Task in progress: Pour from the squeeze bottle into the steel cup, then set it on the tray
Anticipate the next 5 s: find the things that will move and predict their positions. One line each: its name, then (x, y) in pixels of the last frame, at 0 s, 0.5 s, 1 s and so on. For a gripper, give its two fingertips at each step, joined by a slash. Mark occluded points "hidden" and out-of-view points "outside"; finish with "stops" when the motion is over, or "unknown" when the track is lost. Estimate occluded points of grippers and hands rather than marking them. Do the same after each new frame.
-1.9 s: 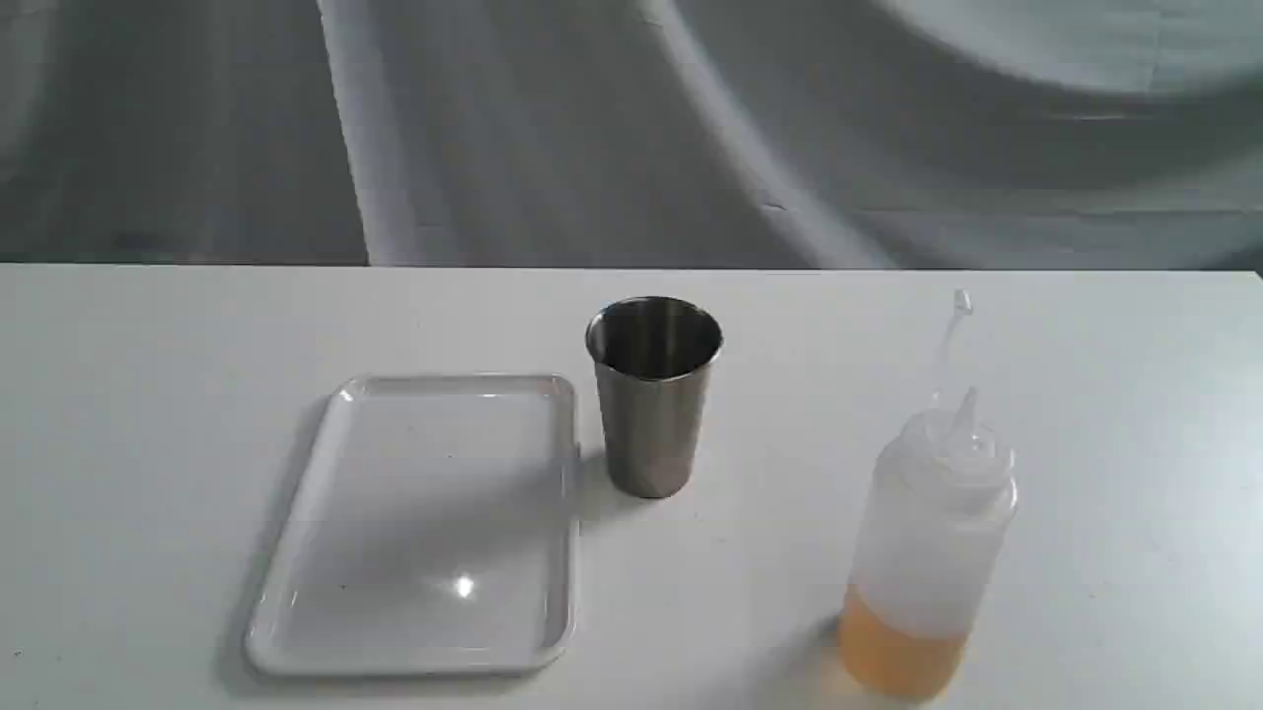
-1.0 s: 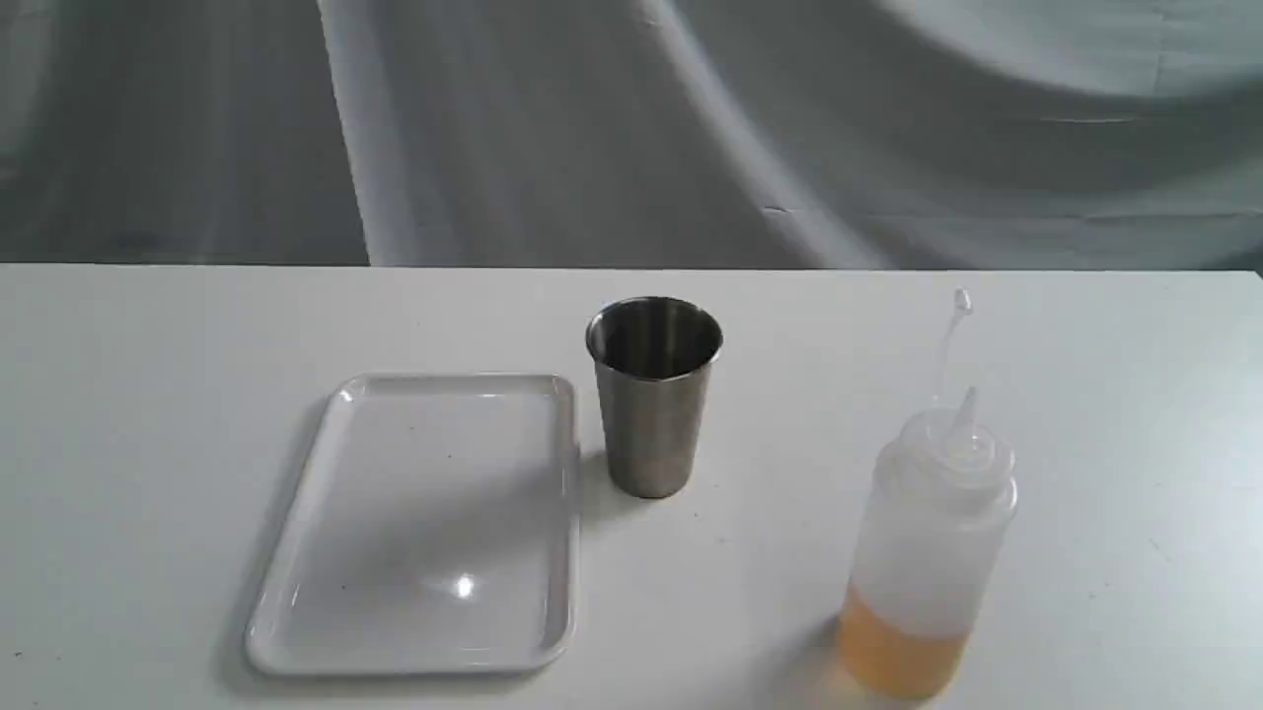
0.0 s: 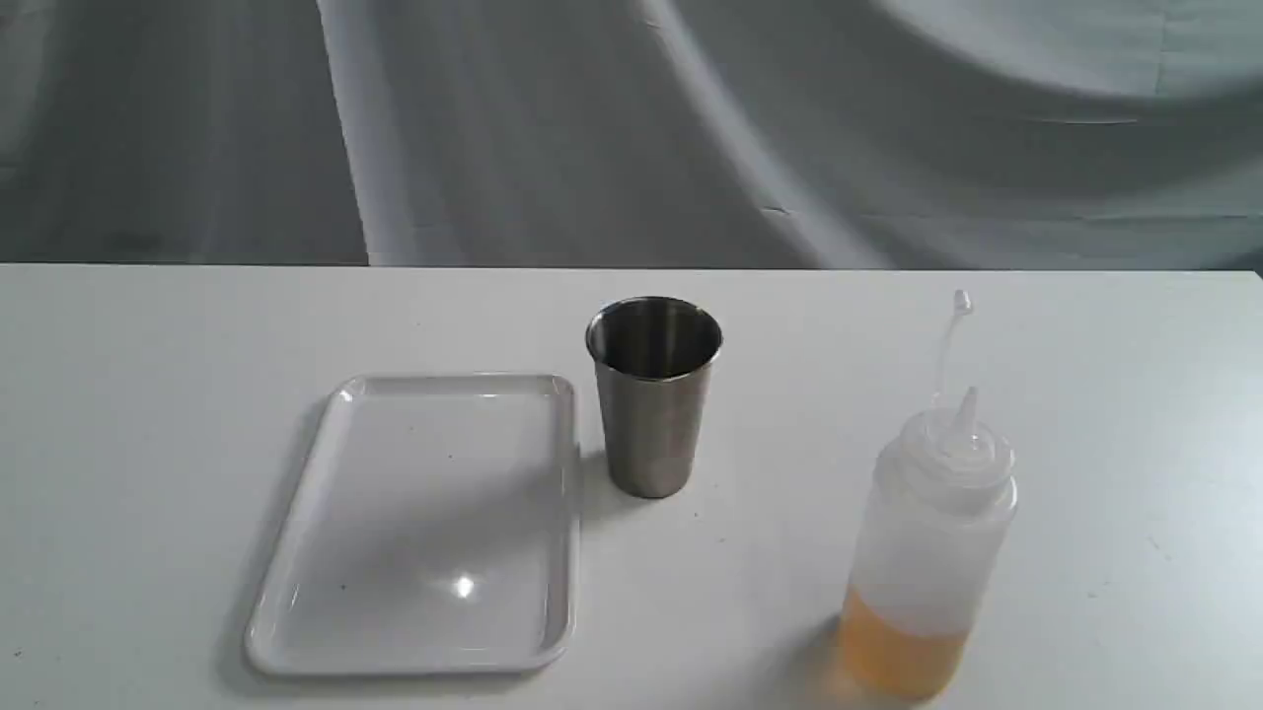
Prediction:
robot's right gripper: outside outside (1172, 530)/(1172, 530) (1067, 632)/(1067, 632) (1038, 656)/(1038, 656) (1027, 660)/(1034, 658) (944, 694)/(1119, 651) (916, 654)/(1091, 614) (890, 631)/(1058, 594) (845, 599)/(1005, 566) (857, 592)/(997, 566)

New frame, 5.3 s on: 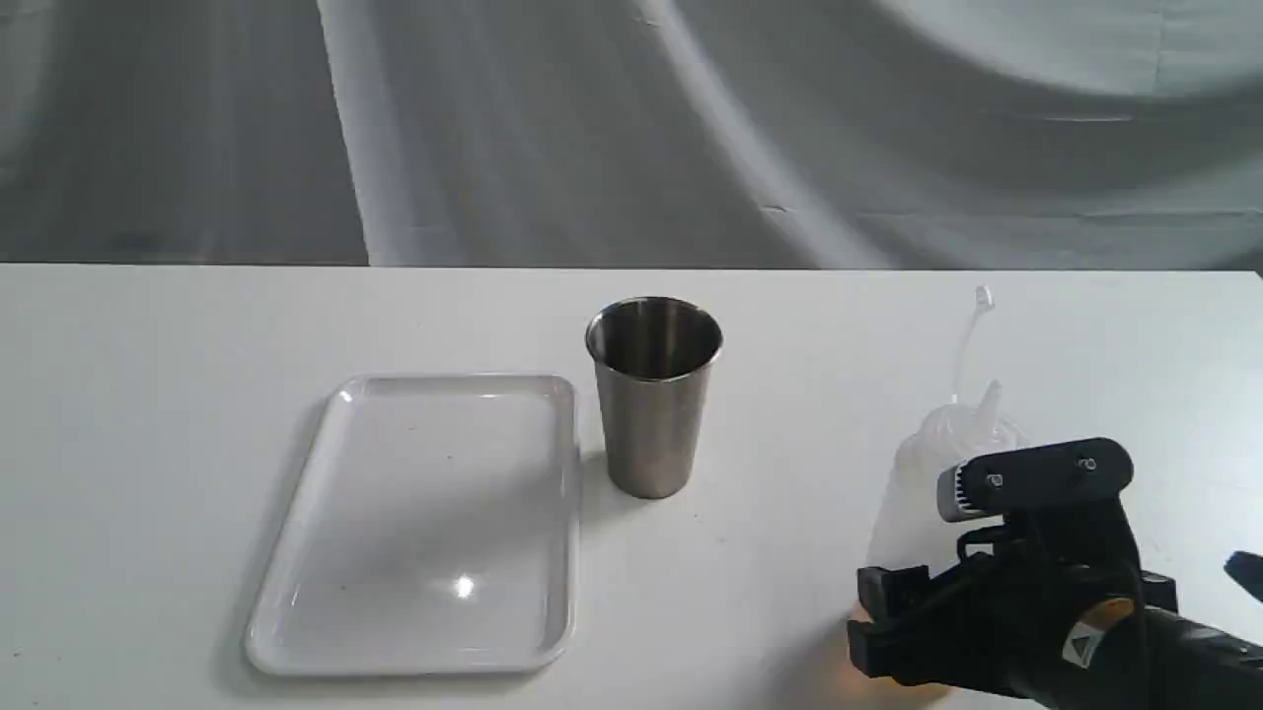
translucent squeeze bottle with amber liquid: (939, 546) (945, 515) (971, 328) (999, 200) (956, 177) (894, 193) (876, 211) (854, 247) (846, 256) (844, 247) (830, 229)
robot's right gripper: (872, 589)/(983, 569) (869, 564)/(982, 549) (884, 418)/(997, 396) (985, 196)/(1110, 128) (881, 264)/(965, 172) (879, 254)/(950, 152) (877, 286)/(934, 184) (886, 286)/(928, 179) (862, 314)/(887, 208) (873, 317)/(894, 211) (861, 281)/(882, 178)

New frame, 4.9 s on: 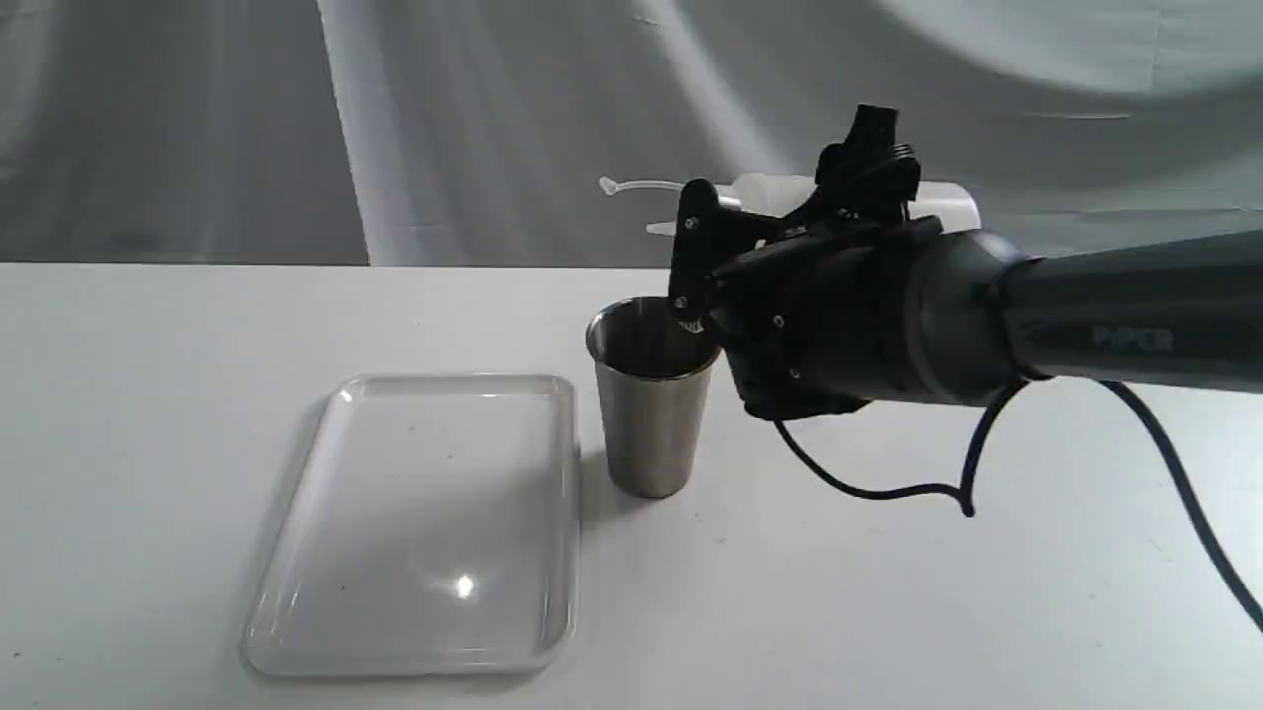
translucent squeeze bottle with amber liquid: (829, 231) (834, 224) (839, 217) (845, 212) (851, 206) (854, 205) (855, 205) (855, 205) (853, 203) (854, 178) (862, 164)
robot's right gripper: (855, 282)/(876, 179) (869, 278)/(889, 176) (875, 264)/(878, 160) (892, 247)/(870, 145) (898, 236)/(861, 137) (901, 234)/(859, 138) (901, 234)/(859, 139) (901, 234)/(859, 139) (902, 234)/(856, 140) (898, 206)/(904, 98) (847, 236)/(912, 149)

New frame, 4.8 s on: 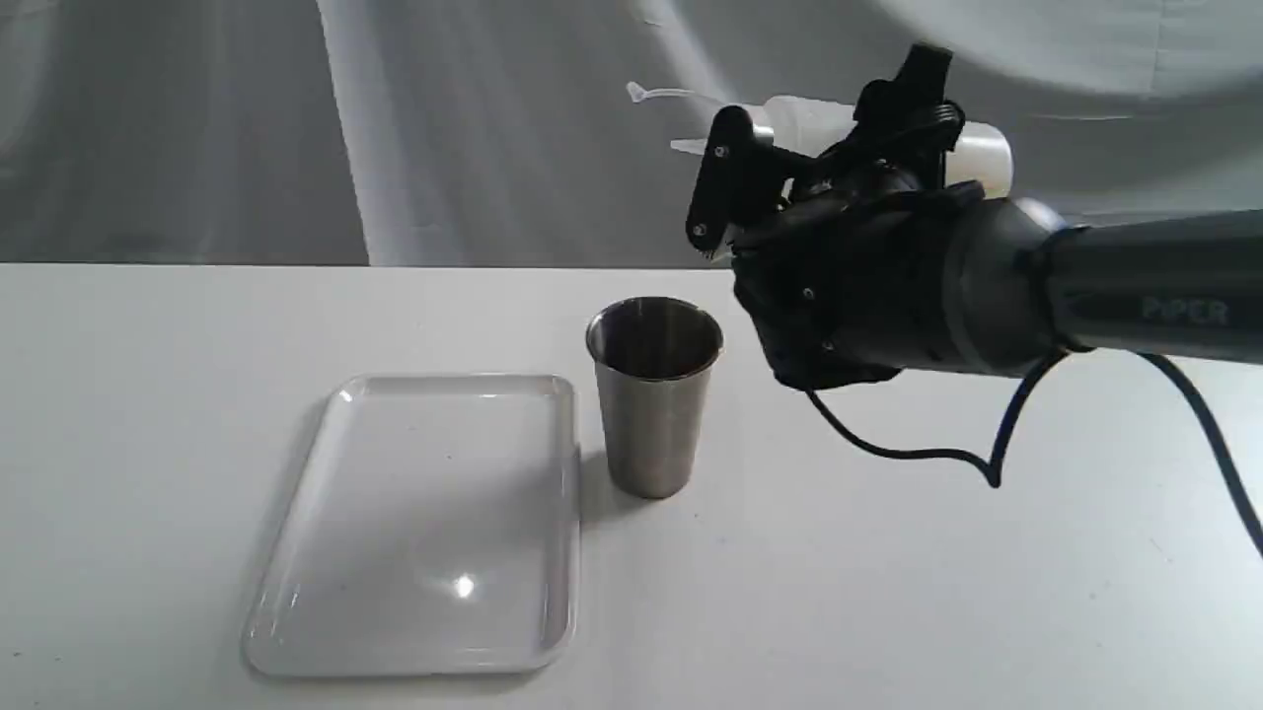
translucent squeeze bottle with amber liquid: (858, 158) (868, 174) (912, 83) (866, 46) (821, 26) (691, 43) (505, 111) (440, 227) (395, 337) (379, 402) (389, 420)
robot's right gripper: (870, 220)/(913, 121) (834, 216)/(931, 162) (867, 101)/(988, 56) (790, 56)/(912, 12) (779, 67)/(900, 28) (641, 101)/(753, 71) (441, 152)/(542, 120) (354, 301)/(448, 249) (326, 422)/(414, 357) (347, 468)/(429, 400) (355, 487)/(436, 421)

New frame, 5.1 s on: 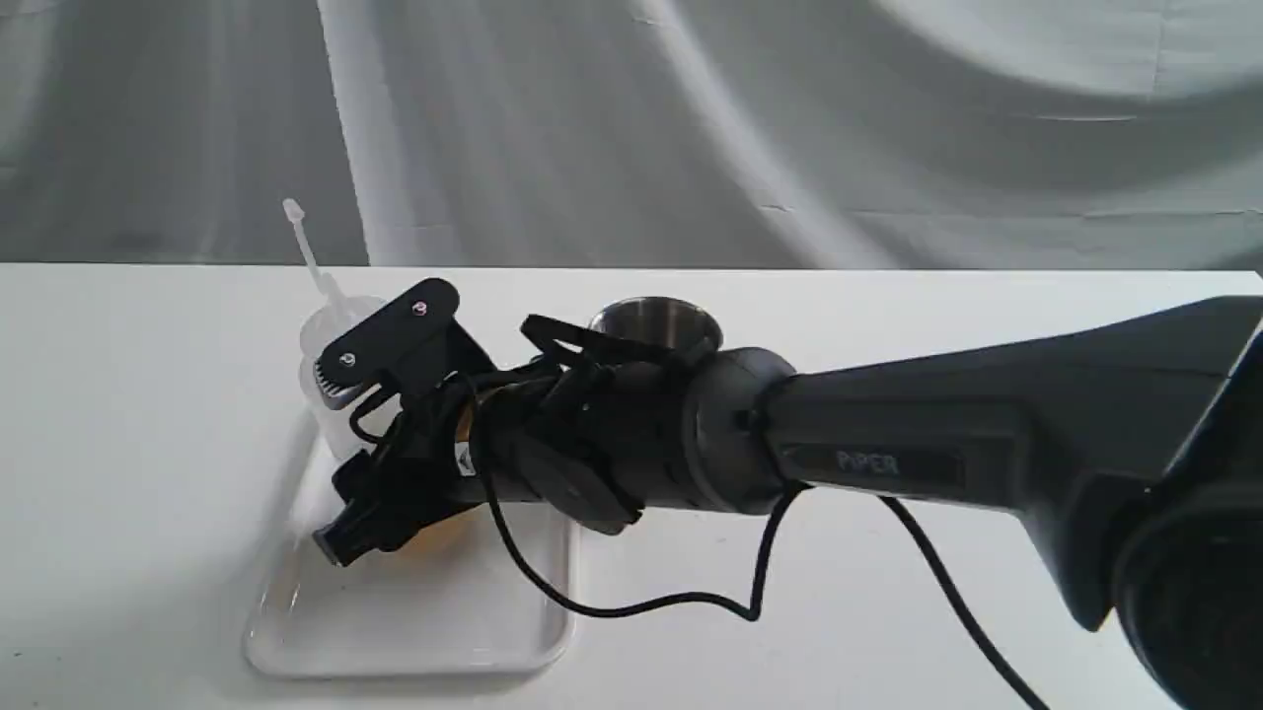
robot's right gripper: (355, 488)/(437, 422) (364, 497)/(447, 434) (366, 499)/(449, 436) (371, 515)/(464, 443) (363, 495)/(473, 412) (339, 352)/(469, 271) (347, 258)/(490, 191) (647, 229)/(650, 228) (1105, 152)/(1105, 152) outside outside

